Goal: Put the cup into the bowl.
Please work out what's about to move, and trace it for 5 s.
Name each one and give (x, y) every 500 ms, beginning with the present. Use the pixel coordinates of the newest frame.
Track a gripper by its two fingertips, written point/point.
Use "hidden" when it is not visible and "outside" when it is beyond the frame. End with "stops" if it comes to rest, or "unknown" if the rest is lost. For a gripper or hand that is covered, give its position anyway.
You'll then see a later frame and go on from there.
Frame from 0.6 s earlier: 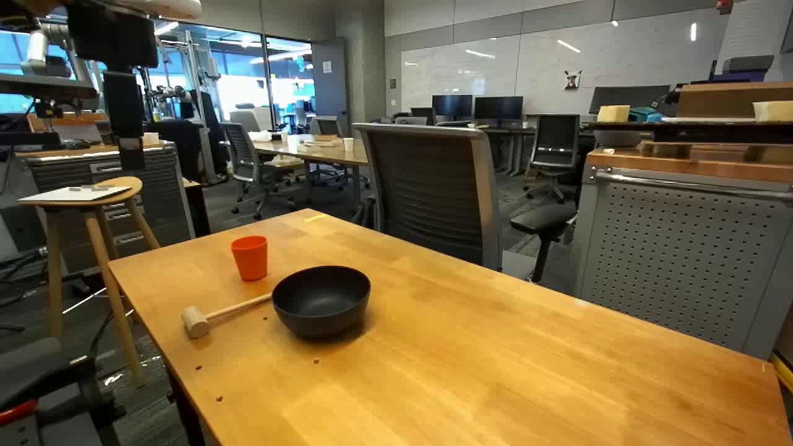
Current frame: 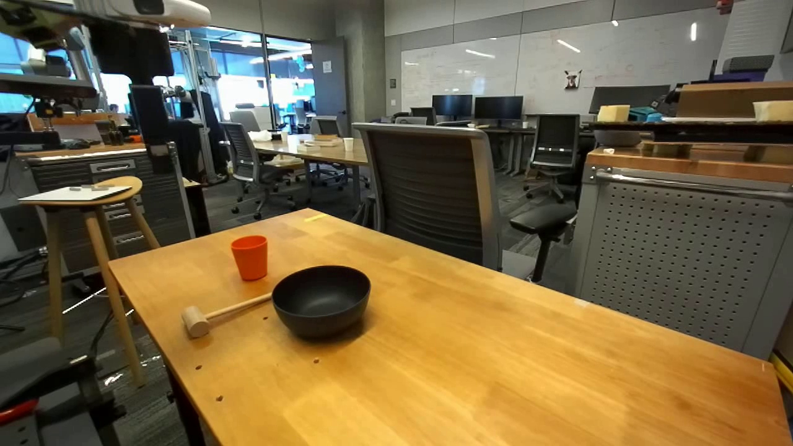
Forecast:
orange cup: (250, 258) (250, 258) (250, 258) (249, 259) (248, 260) (252, 264) (266, 274) (280, 285) (293, 291) (299, 294) (300, 296)
gripper: (165, 173)/(159, 162) (212, 206)/(193, 196) (253, 223)/(230, 220) (270, 255)/(249, 252) (258, 266)/(252, 264) (269, 266)/(268, 266) (309, 236)/(308, 236) (277, 303)/(278, 302) (287, 308)/(287, 306) (285, 295)/(287, 280) (247, 232)/(240, 212)

